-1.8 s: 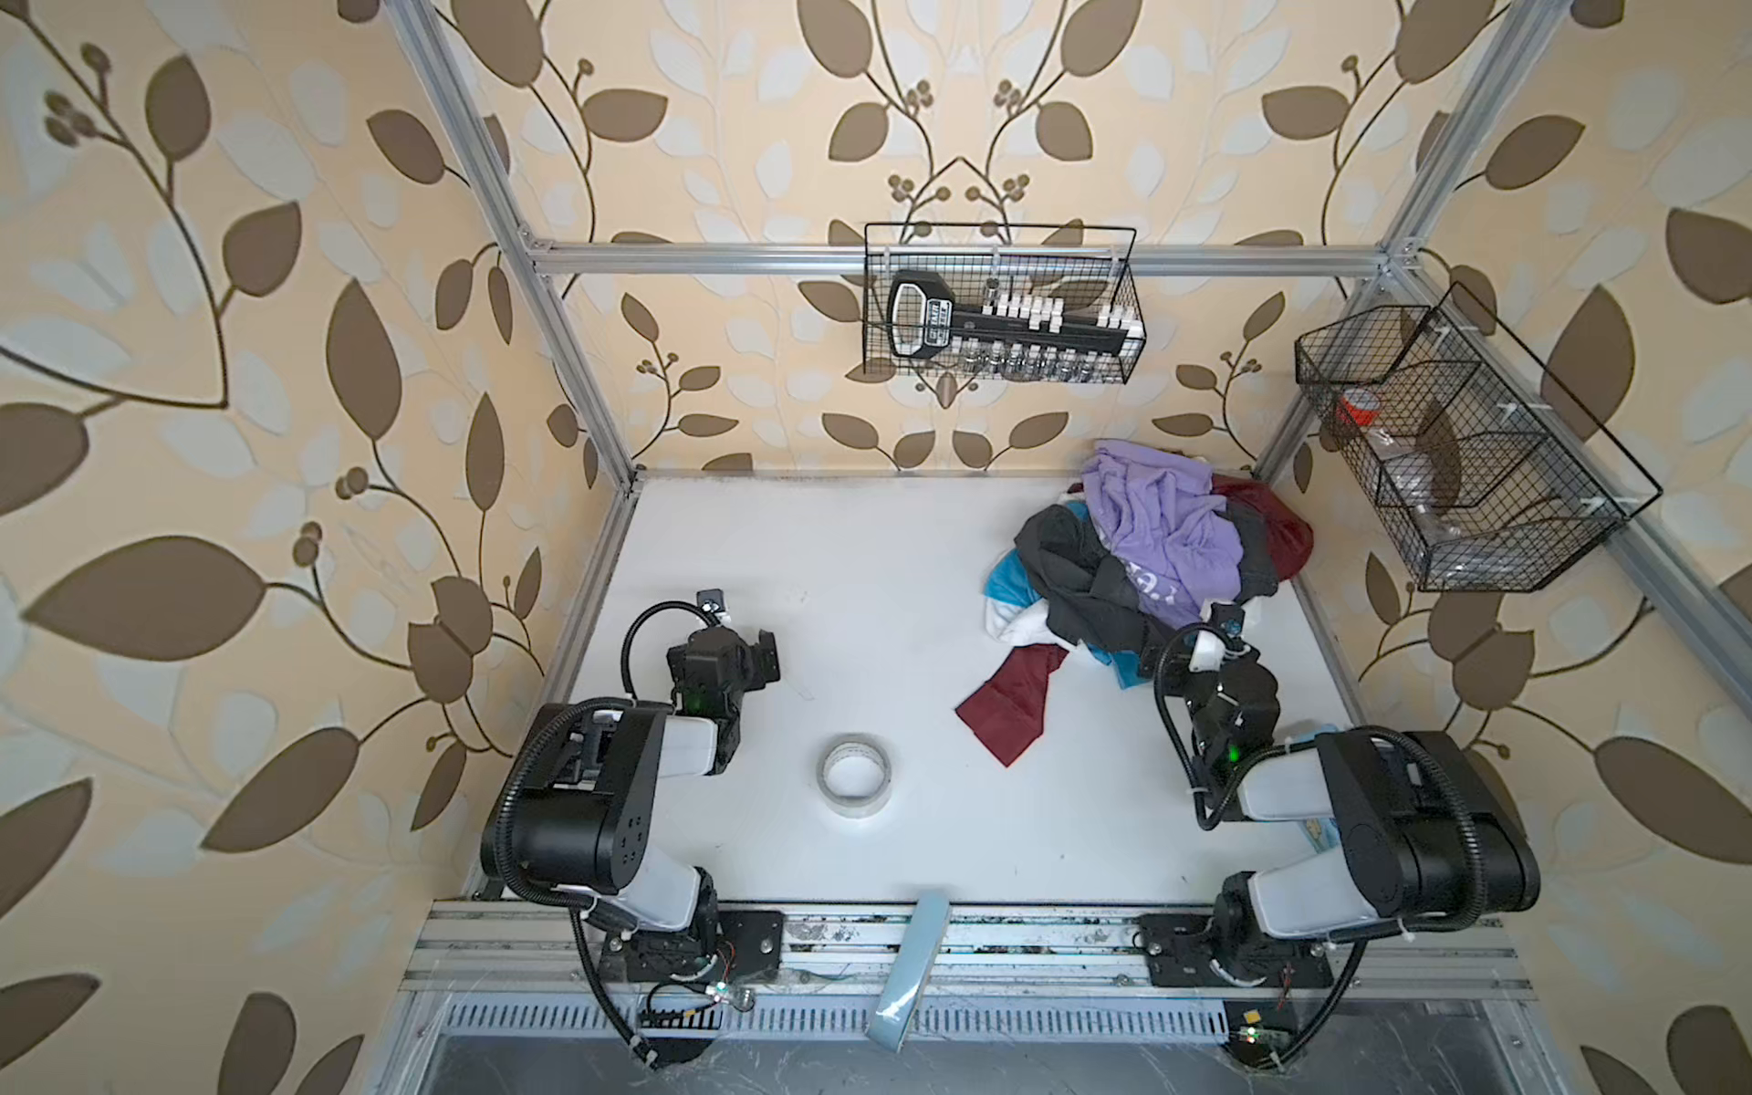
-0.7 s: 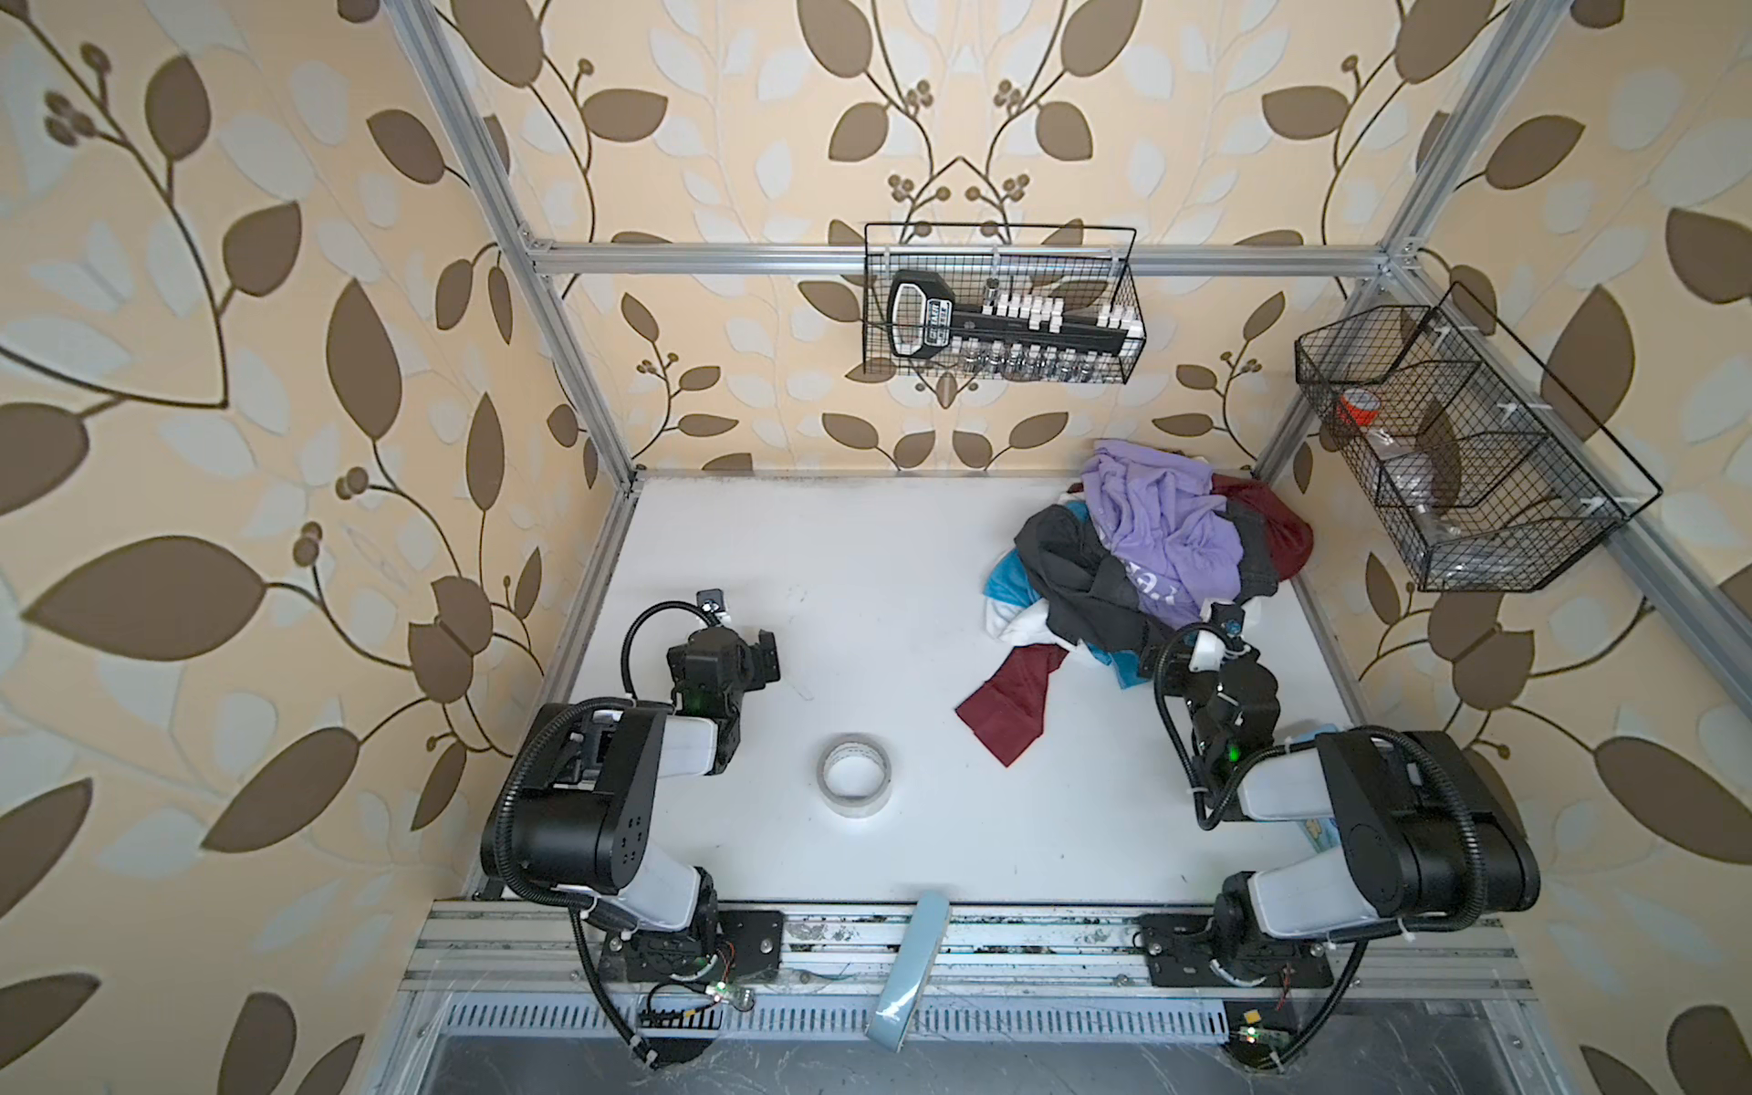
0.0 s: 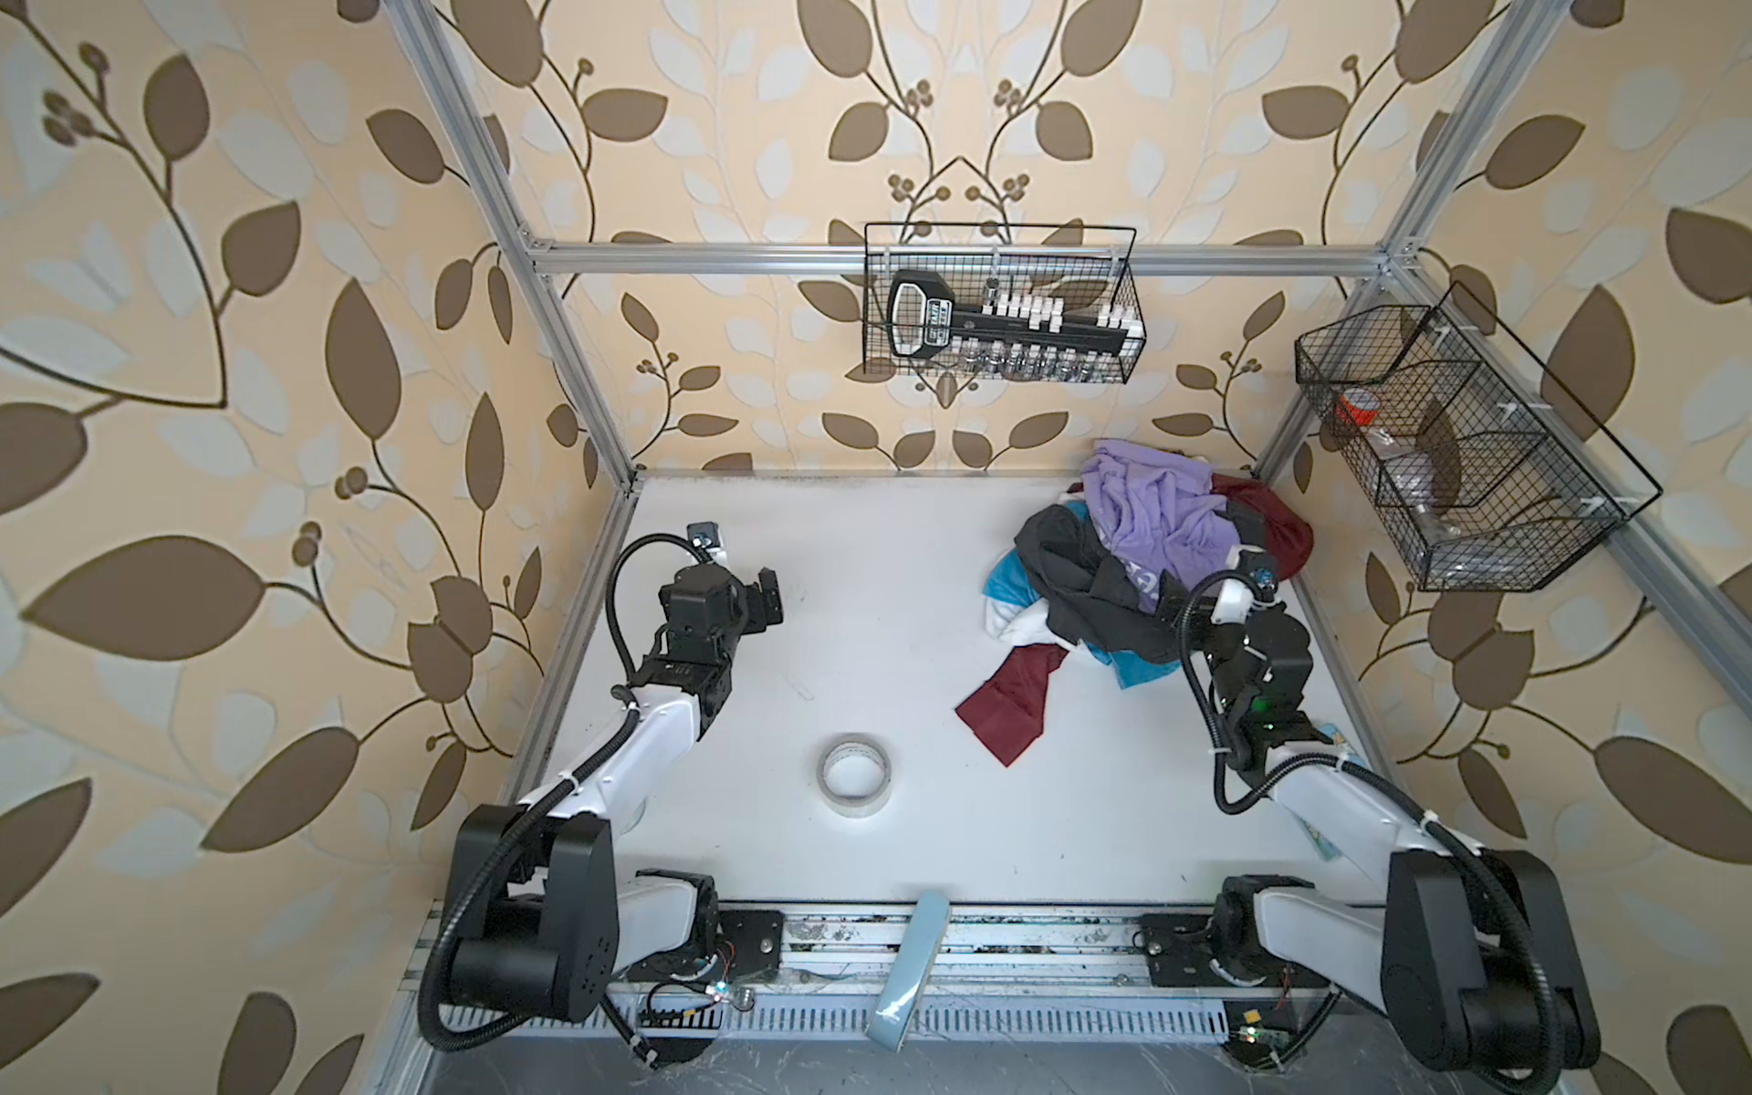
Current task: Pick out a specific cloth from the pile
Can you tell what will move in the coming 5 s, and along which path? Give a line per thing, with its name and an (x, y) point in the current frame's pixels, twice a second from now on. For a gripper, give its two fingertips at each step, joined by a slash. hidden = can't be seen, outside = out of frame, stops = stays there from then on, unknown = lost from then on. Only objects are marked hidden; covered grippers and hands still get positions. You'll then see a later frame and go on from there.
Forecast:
dark grey cloth: (1106, 580) (1106, 580) (1106, 580) (1106, 579) (1107, 574) (1120, 559) (1128, 569) (1128, 590) (1128, 595) (1141, 548) (1175, 446)
purple cloth: (1161, 526) (1161, 526) (1161, 526) (1161, 526) (1163, 523) (1168, 514) (1166, 519) (1162, 528) (1168, 530) (1193, 532) (1227, 549)
white cloth: (1035, 624) (1035, 624) (1035, 624) (1035, 624) (1036, 624) (1047, 618) (1050, 622) (1045, 631) (1042, 635) (1056, 641) (1096, 648)
left gripper: (769, 569)/(775, 605) (861, 621)/(839, 661) (876, 635)/(843, 679) (878, 635)/(845, 681) (880, 636)/(846, 683) (881, 638)/(846, 686) (884, 641)/(847, 690) stops
right gripper: (1166, 578)/(1164, 613) (1107, 570)/(1112, 606) (1067, 602)/(1073, 635) (1064, 604)/(1071, 630) (1076, 591)/(1082, 611) (1119, 553)/(1122, 568) (1142, 553)/(1145, 567) (1139, 565)/(1142, 579) (1148, 557)/(1151, 570) (1200, 483)/(1201, 497) (1249, 336)/(1246, 350)

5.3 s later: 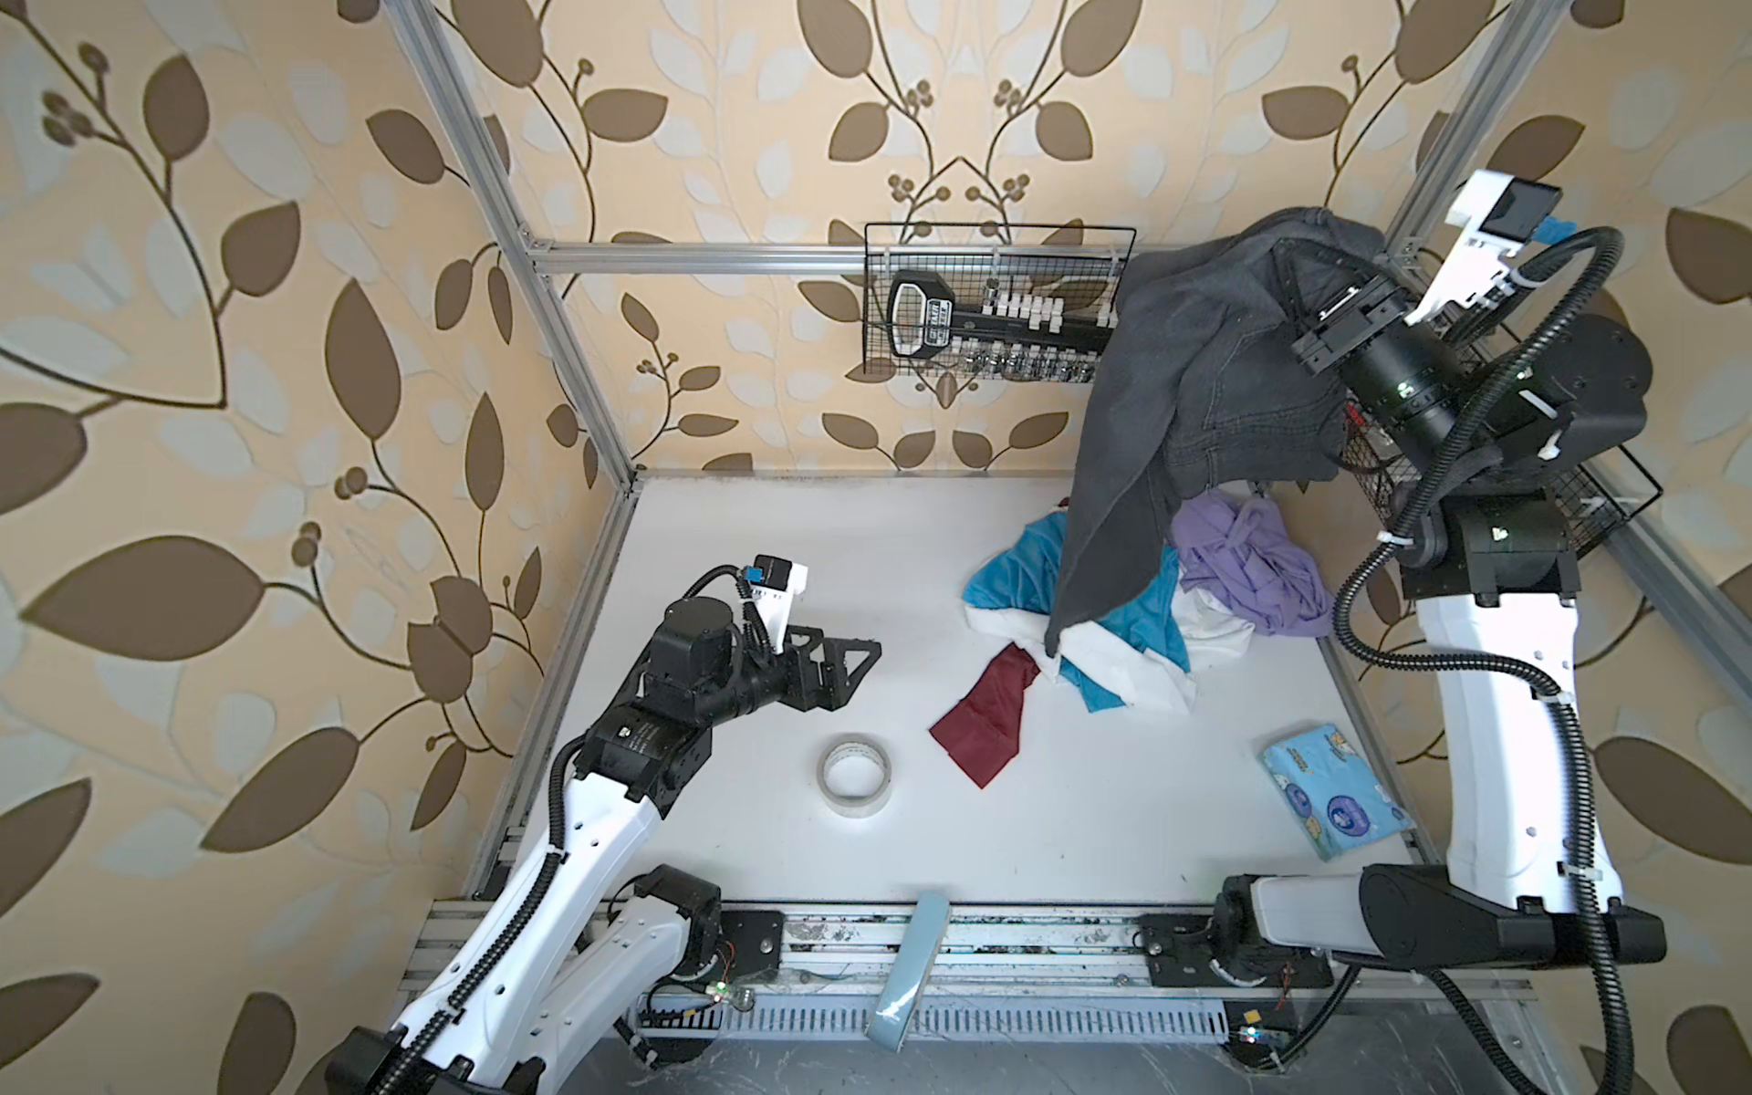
dark grey cloth: (1194, 391) (1070, 391) (852, 471) (795, 517) (804, 570) (821, 606) (800, 598) (771, 589) (753, 580) stops
white cloth: (1117, 652) (1114, 654) (1099, 674) (1090, 676) stops
left gripper: (881, 646)/(843, 704) (854, 652)/(819, 720) (816, 669)/(785, 752) (808, 678)/(776, 763) (805, 682)/(775, 767) (805, 684)/(775, 769) (808, 684)/(776, 768) (811, 682)/(778, 763) (811, 675)/(781, 751) (796, 643)/(789, 696) (777, 631)/(783, 668)
right gripper: (1276, 257)/(1270, 271) (1125, 205)/(1117, 219) (862, 287)/(855, 300) (790, 370)/(786, 383) (798, 457)/(796, 470) (827, 567)/(831, 578) (837, 608)/(842, 622) (816, 599)/(823, 625) (824, 586)/(832, 628) (1006, 591)/(1011, 632) (1124, 607)/(1127, 647)

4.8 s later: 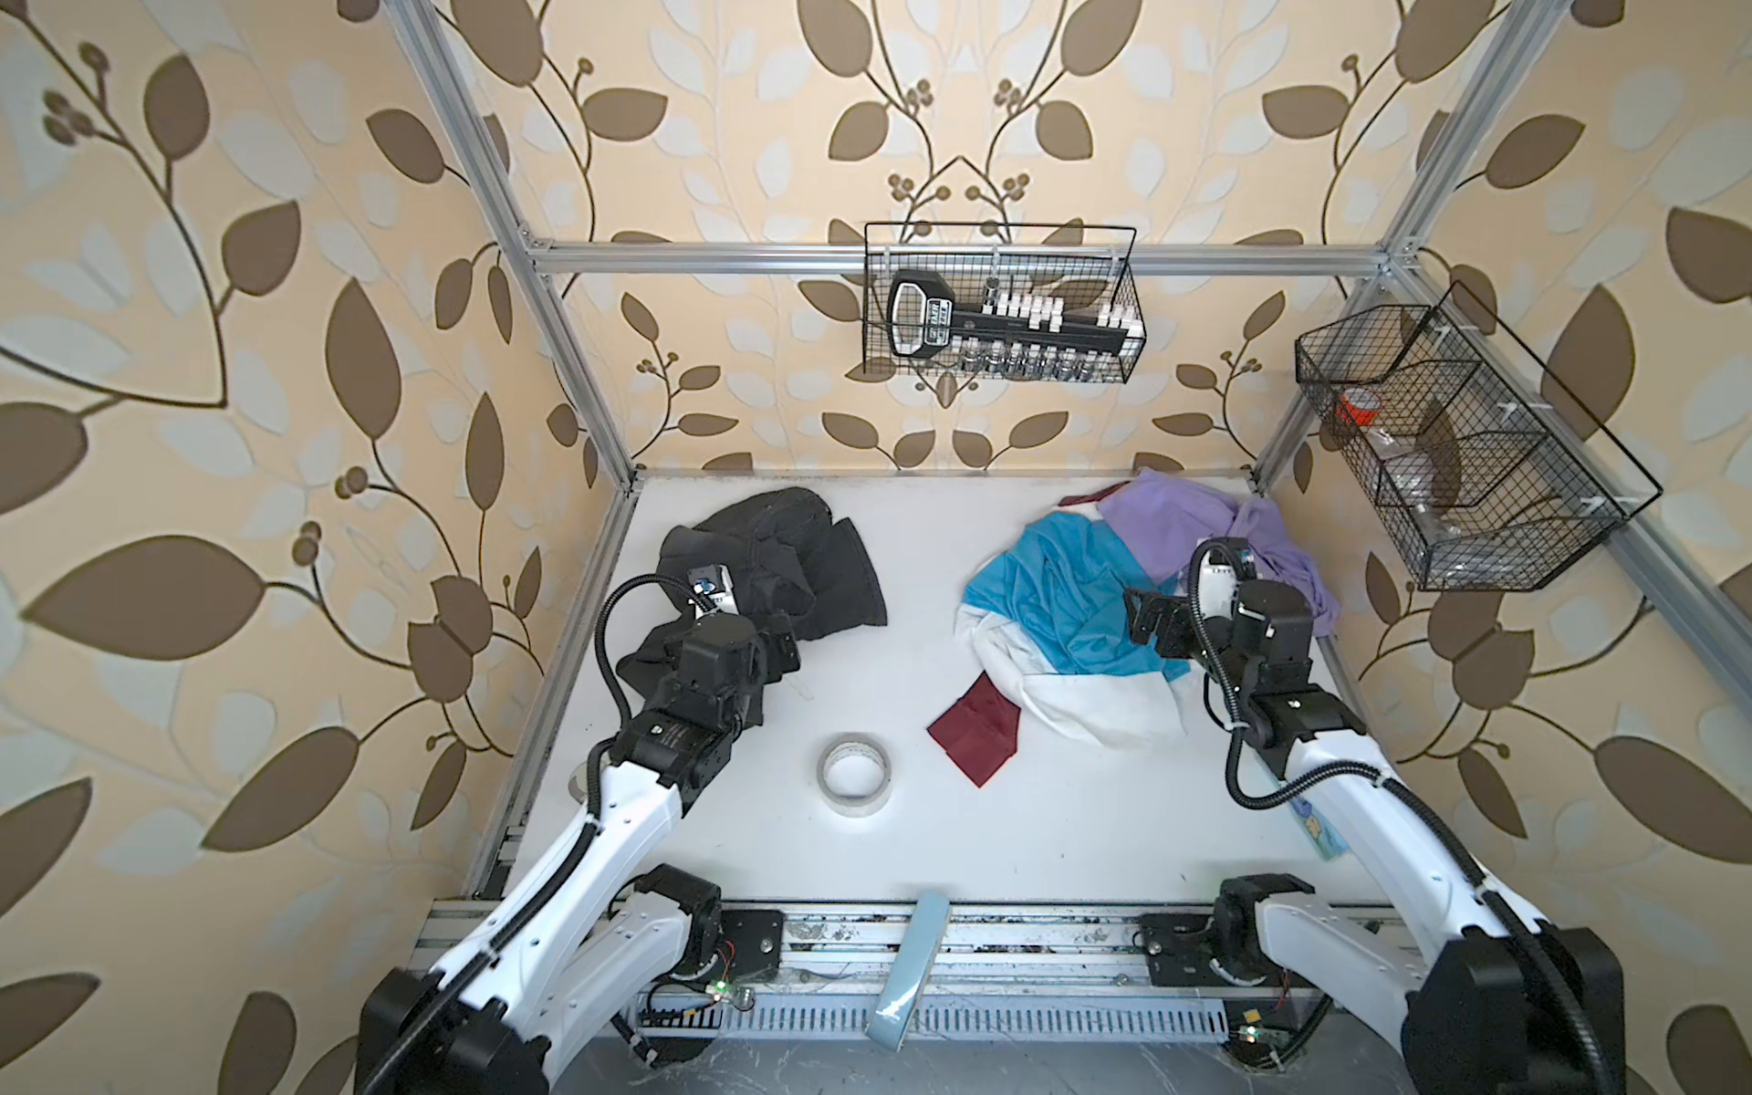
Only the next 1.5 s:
left gripper: (786, 621)/(794, 660) (758, 652)/(761, 684) (777, 646)/(780, 682) (772, 640)/(774, 674)
right gripper: (1128, 594)/(1131, 635) (1117, 632)/(1120, 671) (1139, 627)/(1139, 671) (1139, 623)/(1137, 669)

